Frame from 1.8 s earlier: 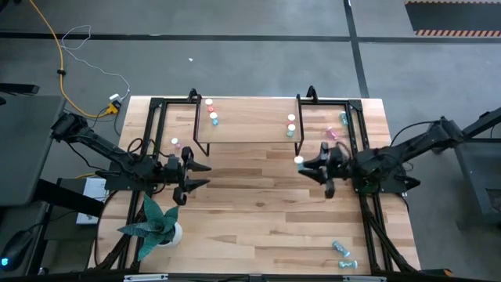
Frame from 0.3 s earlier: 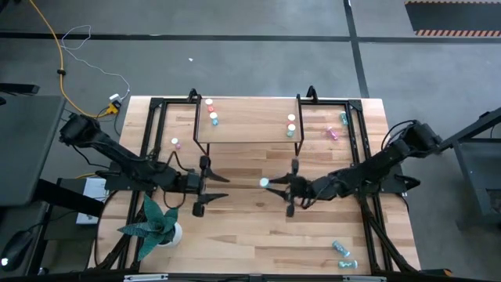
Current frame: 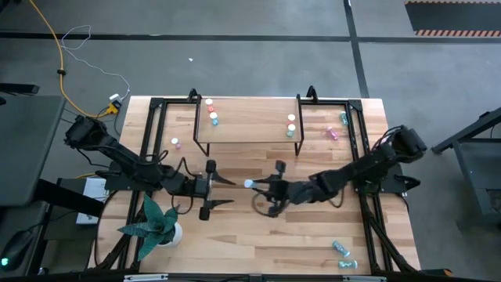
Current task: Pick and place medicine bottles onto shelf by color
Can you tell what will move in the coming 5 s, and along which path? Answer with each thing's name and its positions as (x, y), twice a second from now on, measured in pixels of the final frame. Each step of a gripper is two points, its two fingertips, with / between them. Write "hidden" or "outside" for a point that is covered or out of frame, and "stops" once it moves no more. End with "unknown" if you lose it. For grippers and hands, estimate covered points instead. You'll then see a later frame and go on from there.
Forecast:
green bottle with white cap: (250, 184) (243, 187) (243, 191) (243, 189) (243, 187) (237, 178) (229, 164) (227, 138) (229, 126) (229, 122) (227, 121)
robot's left gripper: (236, 185)/(234, 200) (238, 180)/(238, 197) (246, 180)/(246, 196) (247, 183)/(247, 197) (247, 186)/(247, 192) (237, 176)/(238, 182) (232, 159)/(234, 164) (227, 133)/(230, 138) (231, 122)/(234, 126) (227, 117)/(230, 121) (227, 117)/(231, 121)
robot's right gripper: (253, 188)/(253, 184) (246, 190)/(247, 185) (245, 194)/(246, 189) (246, 191)/(247, 186) (246, 191)/(247, 186) (255, 185)/(258, 175) (284, 164)/(292, 156) stops

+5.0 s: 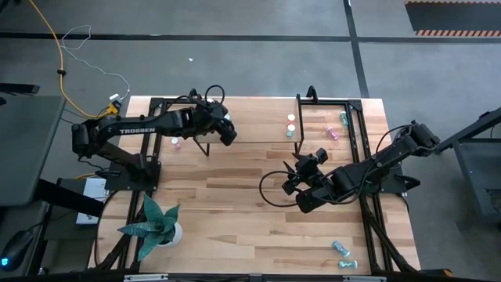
robot's left gripper: (227, 117)/(231, 121) (225, 115)/(232, 122) (221, 112)/(227, 121) (216, 150)/(215, 163) (210, 162)/(209, 175) stops
robot's right gripper: (284, 161)/(292, 154) (284, 161)/(292, 154) (284, 161)/(292, 154) (284, 162)/(291, 155) (283, 166)/(290, 158) (283, 170)/(290, 162) (285, 197)/(290, 188) (307, 231)/(312, 223) (332, 248)/(339, 243) (335, 252)/(343, 246) (337, 253)/(345, 248)

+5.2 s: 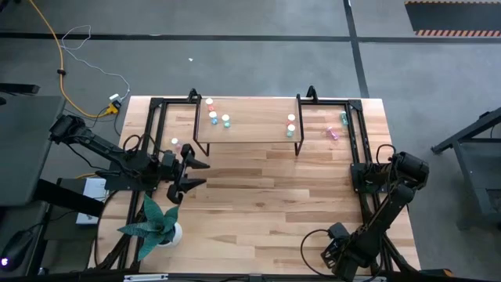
blue bottle with white cap: hidden hidden hidden hidden hidden hidden (304, 228) (294, 222) (283, 217) (271, 213) (265, 209)
robot's left gripper: (210, 167)/(207, 180) (220, 177)/(217, 190) (226, 181)/(223, 194) (226, 181)/(223, 194) (226, 185)/(222, 198) (227, 189)/(222, 203) (256, 205)/(251, 219) (265, 204)/(260, 218) stops
robot's right gripper: (337, 253)/(345, 248) (339, 254)/(348, 249) (338, 254)/(347, 250) (337, 254)/(346, 251) (338, 255)/(344, 252) (336, 253)/(339, 251) (305, 236)/(308, 232) (293, 228)/(295, 224) (286, 221)/(288, 217) (269, 215)/(271, 210) (264, 211)/(265, 206)

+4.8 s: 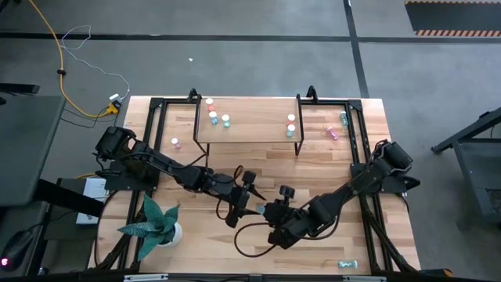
blue bottle with white cap: (265, 211) (265, 206) (264, 206) (264, 206) (264, 206) (263, 207) (262, 206) (260, 202) (260, 192) (258, 180) (253, 171)
robot's left gripper: (265, 202)/(260, 215) (266, 204)/(261, 217) (266, 204)/(262, 214) (264, 206)/(262, 212) (264, 205)/(262, 210) (262, 205)/(260, 210) (263, 203)/(261, 208) (257, 196)/(255, 201) (261, 191)/(260, 196) (258, 179)/(257, 184) (255, 175)/(255, 181)
robot's right gripper: (263, 212)/(264, 207) (264, 208)/(266, 203) (264, 208)/(265, 203) (264, 209)/(265, 204) (264, 210)/(266, 204) (269, 208)/(271, 202) (270, 208)/(272, 201) (300, 207)/(307, 196) (289, 207)/(296, 196) (274, 199)/(279, 189) (262, 191)/(265, 179)

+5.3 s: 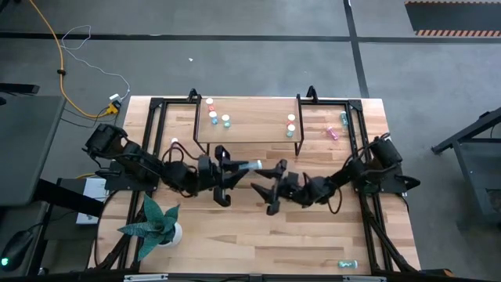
blue bottle with white cap: (250, 165) (244, 162) (244, 163) (244, 162) (244, 162) (245, 160) (249, 155) (255, 151) (258, 144) (262, 138) hidden
robot's left gripper: (248, 164)/(248, 169) (241, 160)/(241, 165) (241, 161)/(241, 166) (241, 159)/(241, 164) (241, 160)/(241, 165) (242, 157)/(242, 165) (237, 151)/(238, 165) (229, 155)/(230, 169) (227, 174)/(226, 188) (207, 162)/(207, 175) (205, 161)/(204, 174)
robot's right gripper: (251, 185)/(254, 172) (243, 170)/(248, 156) (242, 164)/(247, 151) (243, 161)/(246, 153) (243, 161)/(246, 153) (243, 160)/(246, 153) (246, 156)/(250, 149) (249, 150)/(253, 145) (252, 140)/(256, 137) (256, 138)/(259, 134) (269, 128)/(273, 126)

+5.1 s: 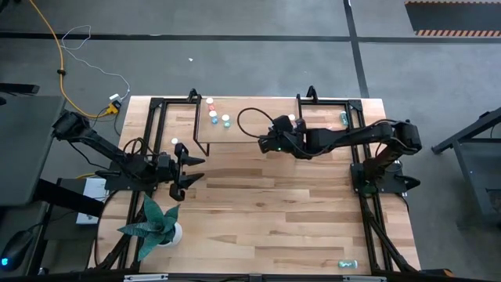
robot's right gripper: (269, 128)/(273, 126) (270, 127)/(275, 125) (271, 128)/(277, 125) (270, 127)/(280, 122) (263, 147)/(272, 137) (288, 188)/(296, 178) (282, 189)/(288, 179) (301, 233)/(304, 221) (344, 276)/(346, 263) (348, 271)/(349, 257) (346, 267)/(347, 257)

